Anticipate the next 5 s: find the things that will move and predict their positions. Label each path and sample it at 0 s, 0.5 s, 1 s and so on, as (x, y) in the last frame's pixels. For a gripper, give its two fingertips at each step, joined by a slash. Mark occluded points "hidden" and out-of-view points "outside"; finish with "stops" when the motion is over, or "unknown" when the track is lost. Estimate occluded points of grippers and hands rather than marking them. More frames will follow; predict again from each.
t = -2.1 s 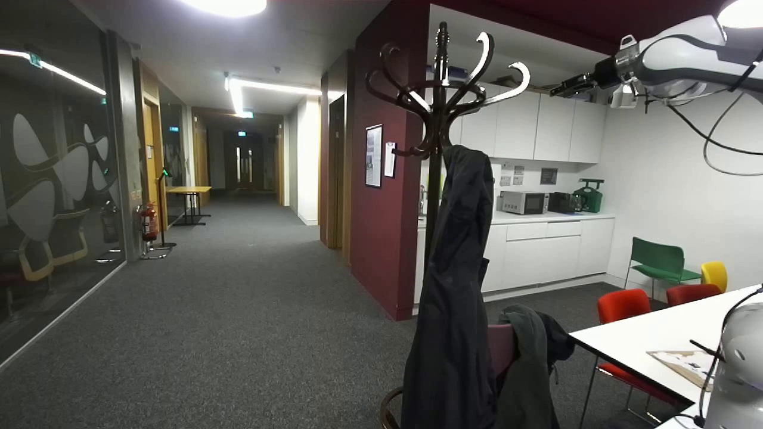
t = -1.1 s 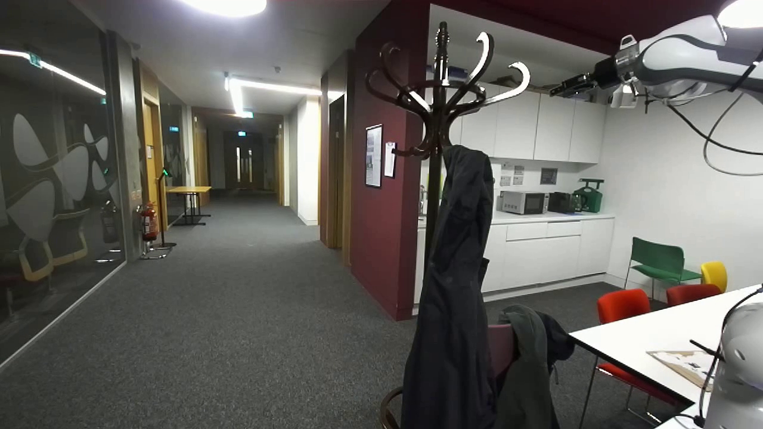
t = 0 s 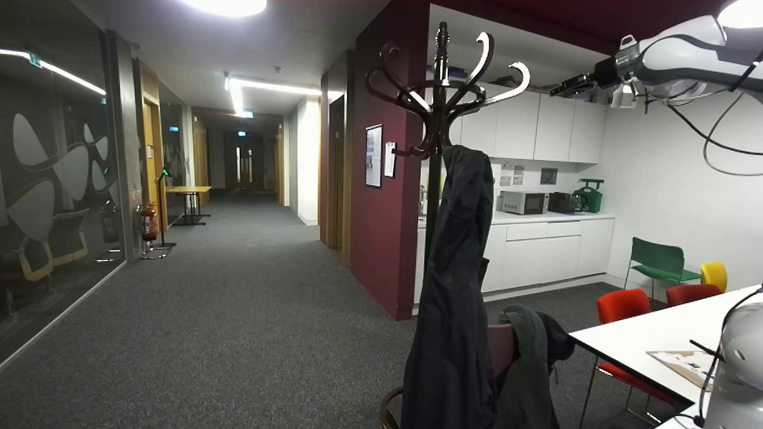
gripper: (563, 94)/(550, 94) (552, 100)/(539, 100) (546, 96)/(533, 96) (546, 94)/(533, 94) (543, 93)/(531, 93) (543, 91)/(530, 91) (542, 88)/(529, 88) (539, 82)/(527, 82) (532, 84)/(520, 84) (535, 82)/(522, 82) (539, 84)/(526, 82)

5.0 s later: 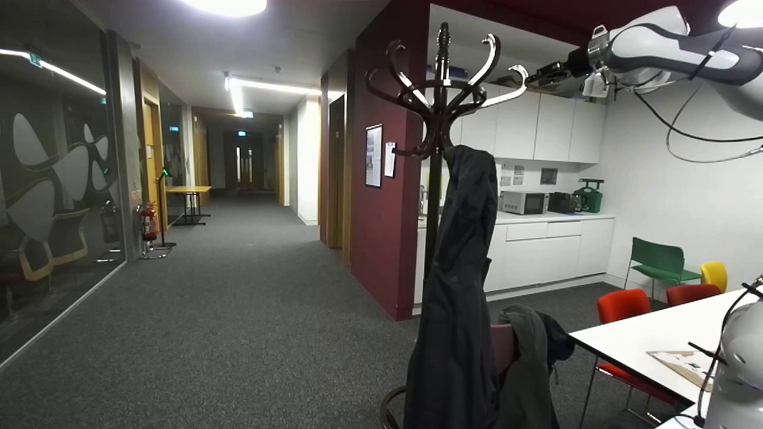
gripper: (539, 84)/(526, 82) (543, 85)/(530, 83) (546, 87)/(533, 85) (549, 85)/(536, 82) (558, 85)/(545, 78) (564, 98)/(553, 87) (568, 103)/(560, 89) (570, 98)/(560, 83) (550, 120)/(541, 107) (540, 140)/(530, 128) (533, 152)/(520, 141)

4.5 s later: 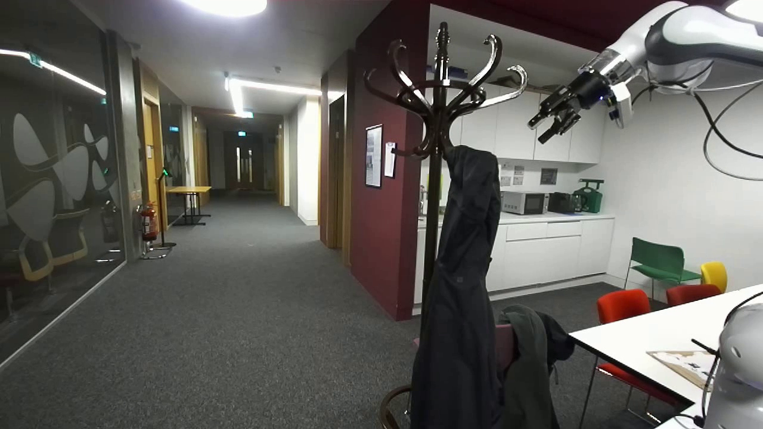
black coat: (461, 309) (461, 309) (461, 309) (461, 309) (461, 309) (461, 309) (461, 309) (461, 309) (462, 308) (471, 306) (489, 305)
gripper: (539, 141)/(529, 128) (533, 152)/(519, 141) (531, 154)/(517, 145) (518, 164)/(505, 160) (506, 165)/(492, 164) (499, 158)/(482, 155) (492, 161)/(477, 157) (483, 164)/(478, 163) (481, 164)/(480, 163) (484, 152)/(483, 152) (496, 141)/(496, 141)

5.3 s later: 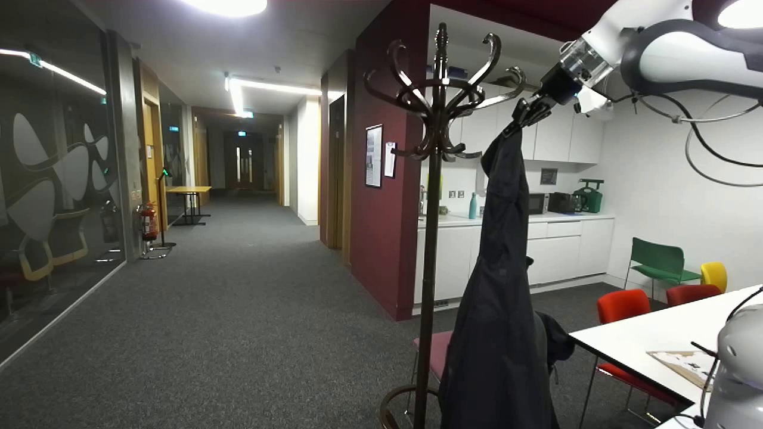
black coat: (498, 304) (502, 302) (506, 305) (512, 311) (519, 318) (543, 320) (565, 322) (567, 327) (568, 335) (584, 339) (588, 341)
gripper: (505, 134)/(504, 134) (520, 122)/(519, 122) (523, 131)/(522, 131) (522, 146)/(521, 146) (536, 162)/(536, 162) (567, 165)/(567, 165) (577, 171)/(576, 171) (581, 182)/(580, 182) (591, 195)/(590, 195) (591, 205)/(590, 204) (594, 210)/(593, 210)

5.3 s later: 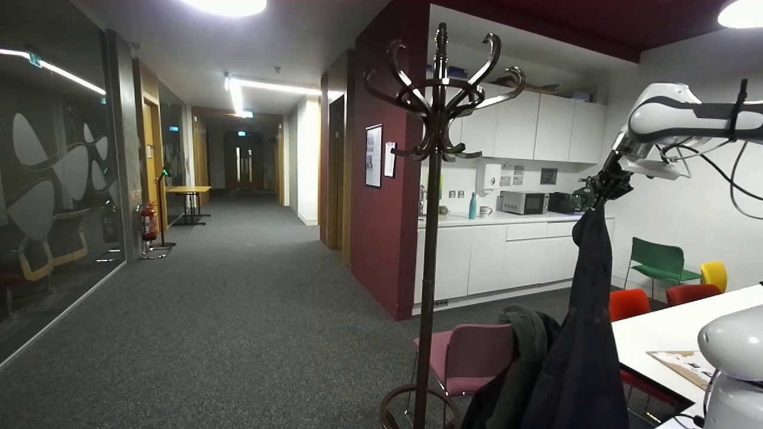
black coat: (584, 342) (582, 342) (581, 342) (591, 341) (584, 340) (576, 338) (572, 336) (563, 326) (555, 320) stops
gripper: (595, 210)/(595, 209) (595, 209)/(594, 209) (596, 213)/(595, 213) (601, 213)/(600, 213) (590, 212)/(589, 212) (581, 217)/(581, 217) (574, 211)/(574, 211) (557, 185)/(557, 185) (551, 181)/(551, 181) (550, 185)/(550, 185) (547, 188)/(546, 188)

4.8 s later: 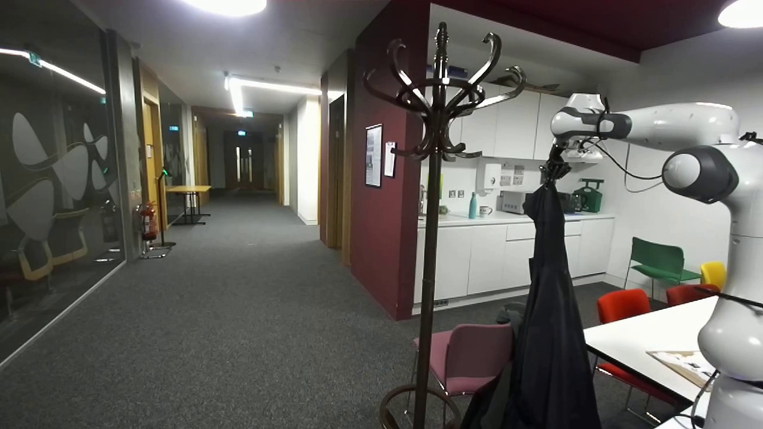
black coat: (552, 323) (550, 324) (548, 322) (543, 323) (540, 323) (539, 324) (537, 326) (536, 327) (548, 355) (566, 397) (569, 423)
gripper: (548, 188)/(548, 188) (545, 187)/(545, 187) (536, 183)/(536, 183) (522, 185)/(522, 185) (514, 188)/(513, 188) (511, 190)/(511, 190) (510, 190)/(509, 190) (509, 191)/(509, 191) (512, 190)/(509, 190) (519, 183)/(508, 186) (522, 180)/(508, 182)

